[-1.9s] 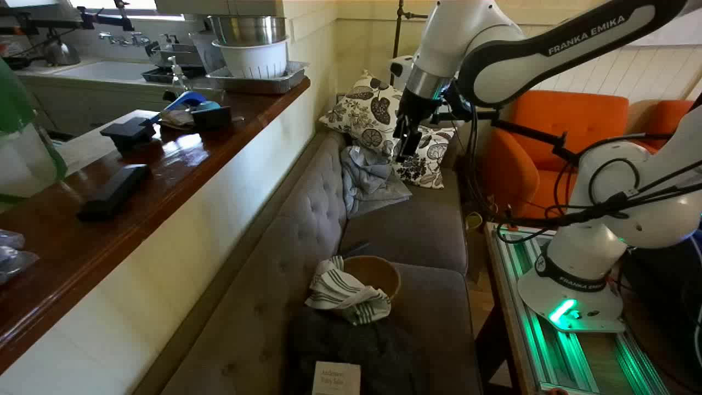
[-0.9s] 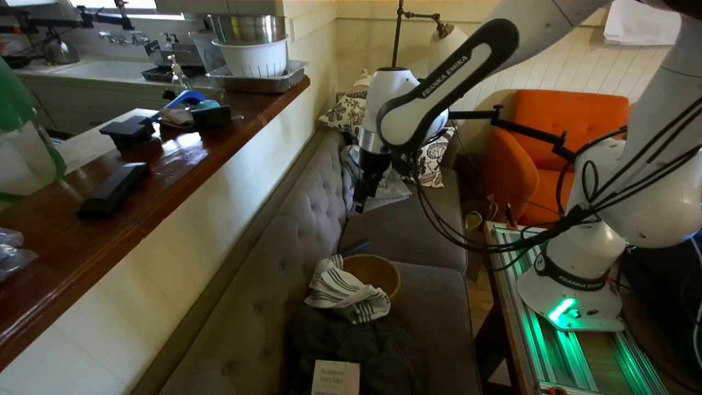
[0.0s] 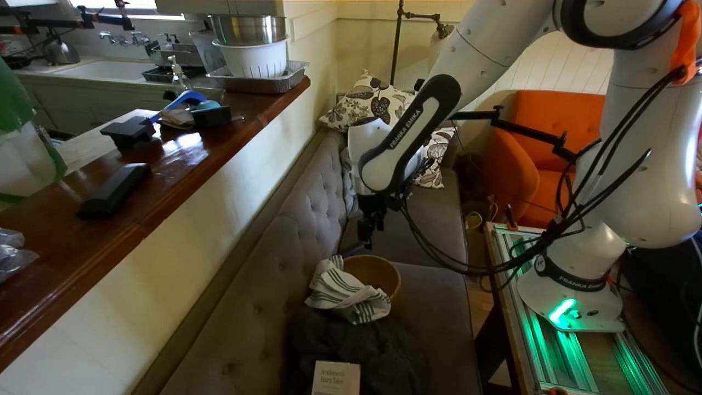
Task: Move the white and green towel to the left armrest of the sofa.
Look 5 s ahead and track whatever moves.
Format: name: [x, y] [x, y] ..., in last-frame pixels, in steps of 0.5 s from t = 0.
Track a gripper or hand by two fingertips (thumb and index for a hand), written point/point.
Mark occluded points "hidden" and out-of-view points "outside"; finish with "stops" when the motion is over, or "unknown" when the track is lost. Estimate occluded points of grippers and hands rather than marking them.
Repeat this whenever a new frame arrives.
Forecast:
white and green striped towel: [347, 292] [347, 292] [347, 292] [348, 291] [352, 288] [355, 289] [358, 300] [356, 320] [348, 348] [342, 368] hidden
gripper: [381, 231]/[370, 248] [396, 266]/[385, 284] [379, 290]/[368, 312] [362, 287]/[354, 303] [376, 281]/[374, 285] [379, 289]/[379, 290] [384, 305]/[384, 307] [369, 332]/[369, 335] [353, 391]/[354, 394] outside outside

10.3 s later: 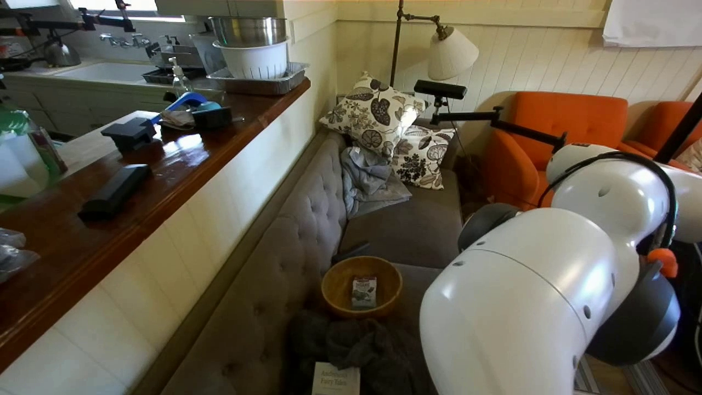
human hand: outside outside outside outside outside outside outside outside [130, 116]/[152, 106] [164, 113]/[177, 106] [164, 111]/[176, 104]

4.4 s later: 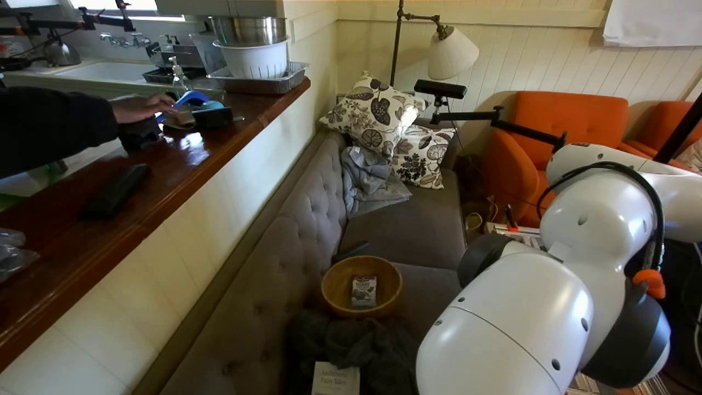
brown paper napkin: [179, 119] [173, 117] [168, 115] [157, 99] [147, 82] [143, 92] [145, 144] stops
human hand: [165, 113]/[177, 106] [164, 111]/[176, 105] [163, 110]/[175, 103] [151, 102]/[162, 94] [135, 87]/[145, 78] [113, 84]/[125, 82] [105, 124]/[117, 128] [111, 106]/[126, 108] outside outside outside

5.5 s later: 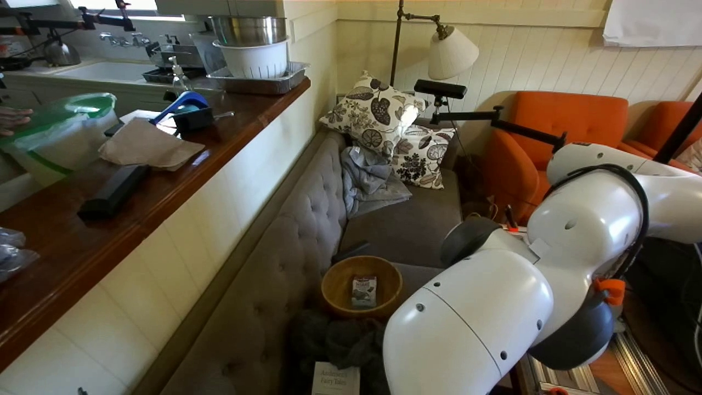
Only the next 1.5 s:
plastic container with green lid: [64, 137] [89, 128] stops
human hand: [13, 133]/[32, 113] [40, 121]/[64, 104] outside outside

